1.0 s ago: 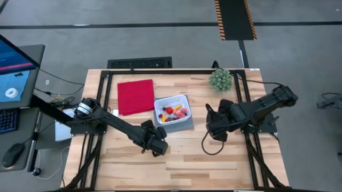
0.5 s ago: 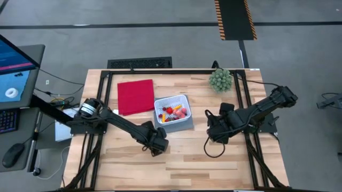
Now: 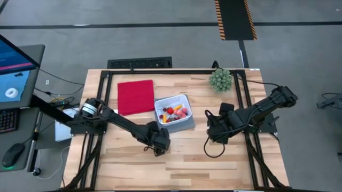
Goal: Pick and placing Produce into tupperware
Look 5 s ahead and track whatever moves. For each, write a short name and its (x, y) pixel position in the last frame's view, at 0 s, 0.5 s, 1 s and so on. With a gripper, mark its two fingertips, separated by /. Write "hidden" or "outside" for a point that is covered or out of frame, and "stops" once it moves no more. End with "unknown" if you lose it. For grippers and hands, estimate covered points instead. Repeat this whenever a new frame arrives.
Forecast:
robot's left gripper: (158, 134)/(161, 144) (161, 136)/(163, 143) (164, 136)/(166, 144) (172, 104)/(175, 112) (173, 103)/(176, 110) (170, 104)/(174, 114) (174, 115)/(177, 129) (155, 120)/(153, 133) (141, 127)/(136, 140) (139, 125)/(135, 137) (142, 116)/(138, 128)
robot's right gripper: (218, 128)/(221, 116) (218, 128)/(220, 117) (218, 128)/(220, 116) (217, 128)/(219, 117) (217, 128)/(219, 117) (215, 127)/(217, 116) (214, 134)/(214, 120) (232, 137)/(227, 123) (233, 138)/(227, 125) (225, 132)/(221, 120) (219, 126)/(216, 115)

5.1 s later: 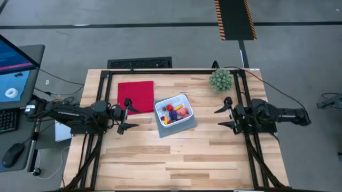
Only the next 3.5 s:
robot's left gripper: (142, 114)/(139, 126) (141, 113)/(137, 124) (133, 108)/(129, 120) (134, 109)/(131, 119) stops

